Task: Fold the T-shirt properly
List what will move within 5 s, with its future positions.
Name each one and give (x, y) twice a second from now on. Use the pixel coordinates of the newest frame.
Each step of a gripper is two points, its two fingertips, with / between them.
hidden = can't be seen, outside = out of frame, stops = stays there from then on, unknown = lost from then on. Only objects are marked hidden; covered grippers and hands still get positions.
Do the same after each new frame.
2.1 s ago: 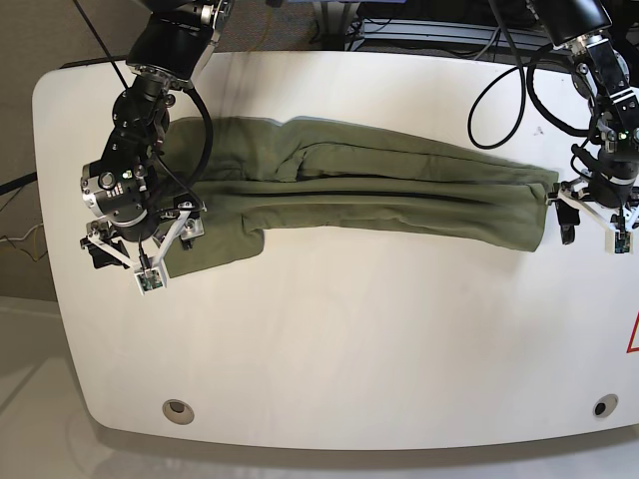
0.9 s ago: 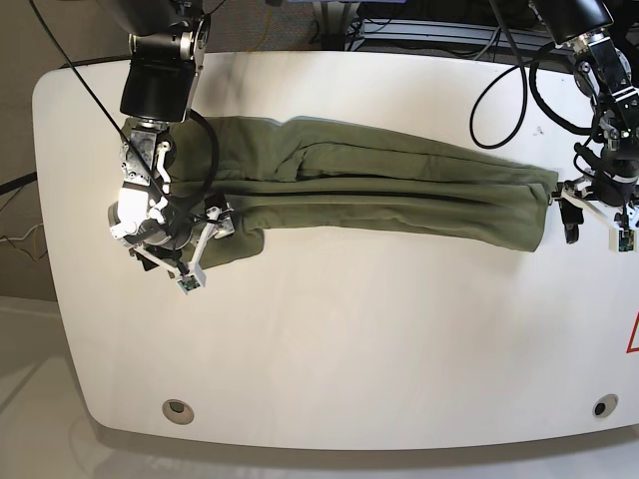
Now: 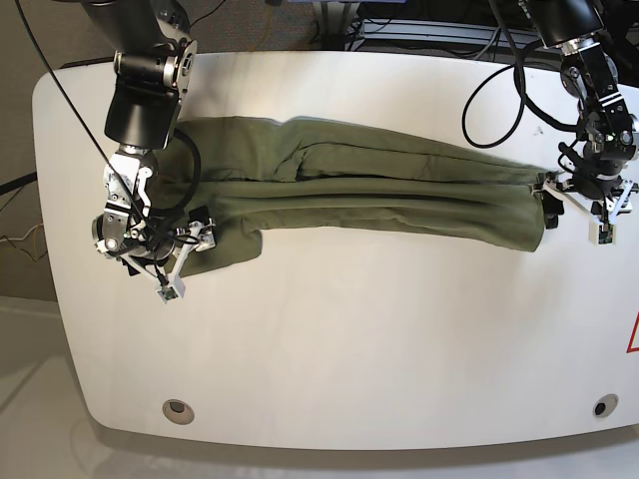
robot's left gripper: (590, 228)/(552, 229) (589, 226)/(551, 227) (586, 225)/(549, 227) (584, 224)/(547, 225) (581, 223)/(544, 225) (583, 224)/(546, 226) (584, 224)/(547, 225) (584, 221)/(547, 222) (583, 221)/(546, 222) (577, 213)/(540, 214) (574, 216)/(537, 216)
robot's right gripper: (209, 244)/(167, 256) (215, 246)/(174, 258) (242, 249)/(206, 262) (228, 249)/(204, 257) (226, 244)/(223, 245) (243, 259)/(241, 261) (266, 225)/(264, 227) (307, 177)/(305, 179) (301, 158)/(299, 160) (328, 156)/(307, 177) (352, 163)/(331, 183)

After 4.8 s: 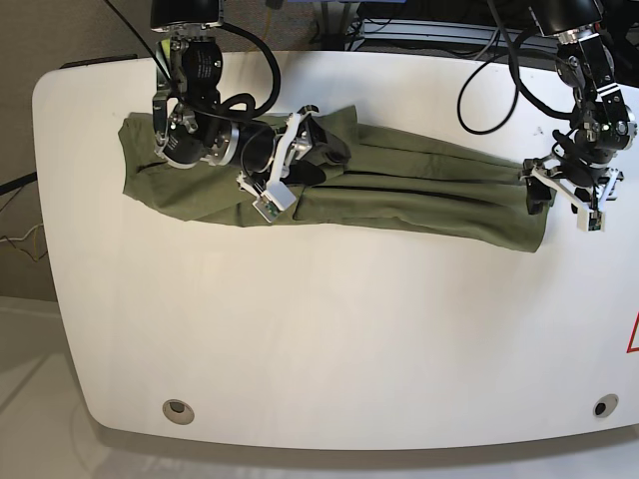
robot's left gripper: (573, 214)/(536, 215) (567, 216)/(528, 215) (580, 205)/(547, 211) (574, 194)/(546, 203) (567, 186)/(540, 195) (561, 189)/(538, 201) (538, 191)/(517, 198) (525, 189)/(506, 193) (509, 186)/(506, 187) (518, 184)/(517, 184) (525, 195)/(524, 195)
robot's right gripper: (345, 160)/(324, 178) (293, 191)/(268, 207) (251, 188)/(226, 199) (251, 177)/(226, 185) (254, 182)/(229, 191) (252, 184)/(227, 192) (251, 185)/(227, 194) (252, 185)/(227, 194) (252, 185)/(227, 194) (252, 186)/(227, 195) (234, 195)/(208, 202)

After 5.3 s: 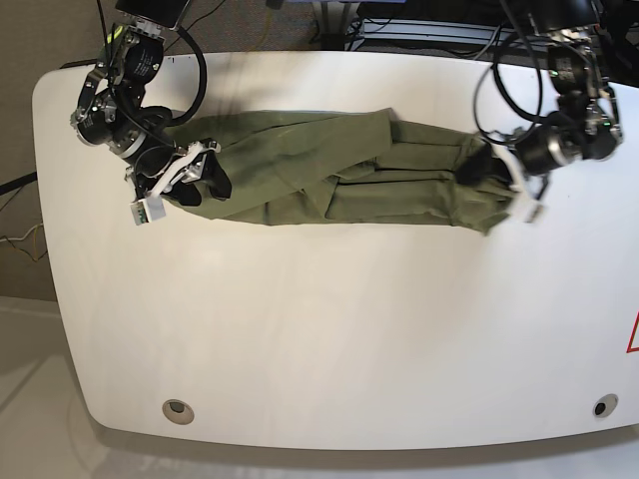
olive green T-shirt: (323, 170) (293, 168) (288, 169) (281, 168) (268, 163) (257, 158) (253, 154) stops
robot's left gripper: (469, 185)/(468, 184) (368, 157)/(367, 156) (335, 174)/(334, 173) (322, 176)/(321, 176) (283, 159)/(282, 158) (256, 152)/(246, 138) (253, 160)/(233, 129) (250, 167)/(233, 138) (295, 170)/(276, 144) (310, 170)/(289, 140) (336, 175)/(335, 174)

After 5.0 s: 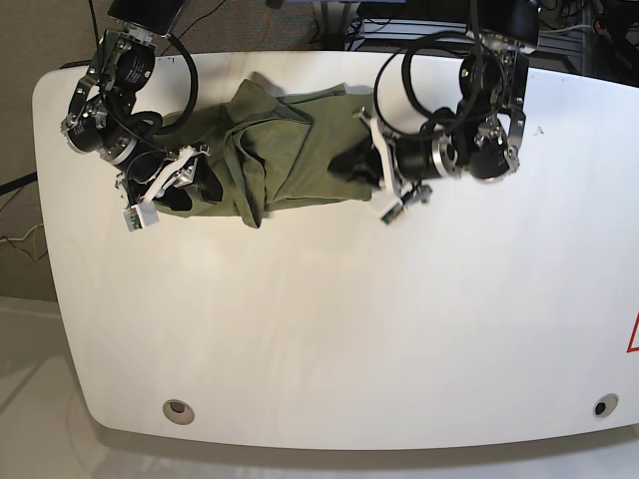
olive green T-shirt: (253, 154) (253, 154) (253, 154) (253, 154) (253, 154) (254, 154) (257, 155) (259, 154) (260, 154) (266, 152) (272, 151)
robot's left gripper: (336, 175)/(335, 174) (360, 154)/(342, 134) (359, 150)/(337, 128) (352, 130)/(331, 111) (356, 138)/(335, 119) (359, 138)/(338, 118) (358, 138)/(337, 118) (359, 138)/(338, 119) (359, 139)/(338, 120) (361, 142)/(340, 122) (379, 151)/(356, 135)
robot's right gripper: (217, 200)/(191, 207) (205, 192)/(176, 196) (162, 182)/(135, 184) (146, 184)/(122, 182) (159, 185)/(137, 182) (172, 177)/(144, 176) (190, 180)/(164, 179) (191, 180)/(165, 178) (187, 175)/(172, 174) (187, 173)/(185, 173) (191, 177)/(189, 177)

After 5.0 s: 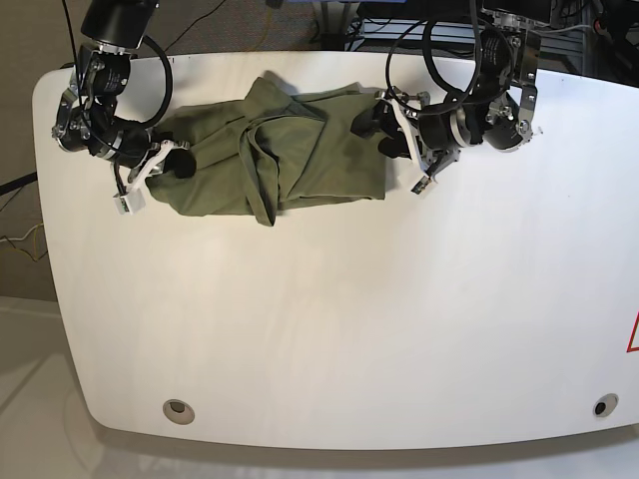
olive green T-shirt: (272, 151) (270, 164) (238, 167) (262, 165) (289, 161) (333, 151) (351, 145) (355, 145) stops
robot's left gripper: (379, 151)/(356, 135) (373, 149)/(350, 132) (364, 152)/(341, 136) (393, 158)/(370, 146) (407, 159)/(384, 147) (437, 166)/(412, 154) (419, 163)/(395, 150) (421, 162)/(397, 149) (448, 169)/(423, 158) (454, 174)/(430, 164) (493, 192)/(467, 182)
robot's right gripper: (191, 177)/(189, 177) (190, 202)/(188, 202) (164, 199)/(162, 199) (203, 197)/(201, 198) (244, 191)/(242, 192) (307, 174)/(305, 176) (327, 178)/(325, 180) (367, 160)/(356, 174) (380, 169)/(354, 202) (360, 194)/(358, 196) (358, 190)/(356, 192)

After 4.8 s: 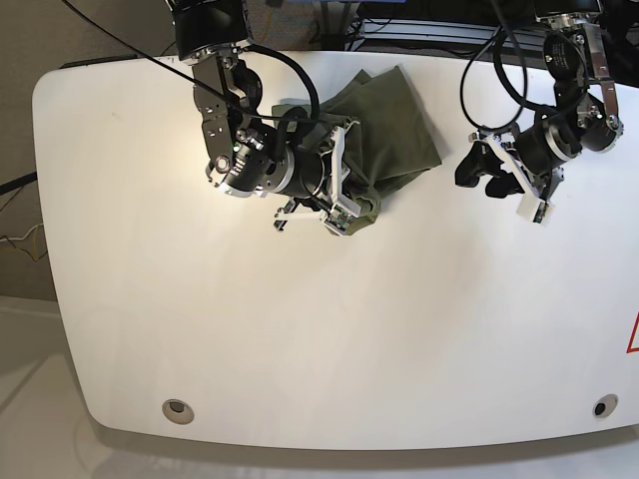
olive green T-shirt: (356, 147) (356, 147) (354, 147) (360, 143) (344, 150) (346, 161) (353, 172) (357, 177) (357, 177) (356, 177) (352, 175)
robot's left gripper: (484, 194)/(458, 184) (505, 189)/(478, 177) (507, 189)/(478, 175) (447, 180)/(418, 155) (406, 149)/(397, 141) (496, 174)/(464, 158) (438, 160)/(418, 143) (403, 143)/(390, 130) (419, 152)/(398, 132) (432, 153)/(417, 142) (421, 151)/(421, 151)
robot's right gripper: (361, 190)/(359, 192) (351, 190)/(348, 194) (344, 188)/(331, 204) (376, 158)/(364, 178) (349, 188)/(348, 190) (342, 194)/(340, 196) (367, 218)/(365, 220) (375, 203)/(363, 220) (379, 194)/(360, 230) (361, 218)/(357, 223) (352, 214)/(351, 216)

